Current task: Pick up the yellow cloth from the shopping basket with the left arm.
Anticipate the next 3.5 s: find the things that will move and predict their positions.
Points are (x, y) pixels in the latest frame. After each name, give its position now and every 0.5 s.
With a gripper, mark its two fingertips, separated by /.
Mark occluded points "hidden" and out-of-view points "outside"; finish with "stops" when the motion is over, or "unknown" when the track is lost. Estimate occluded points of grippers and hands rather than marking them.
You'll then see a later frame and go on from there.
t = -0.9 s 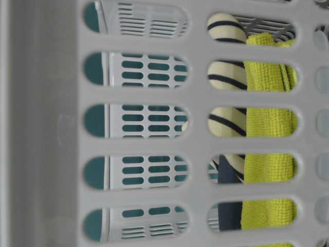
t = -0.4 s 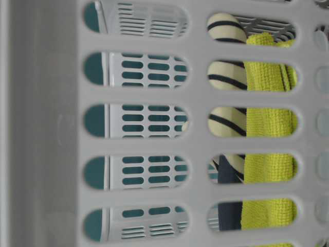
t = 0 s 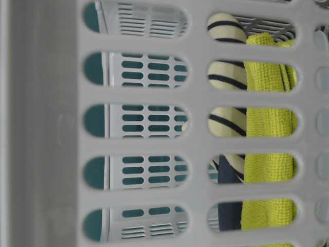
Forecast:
black robot gripper: outside (154, 185)/(149, 165) (290, 159)/(283, 146) outside outside outside outside outside

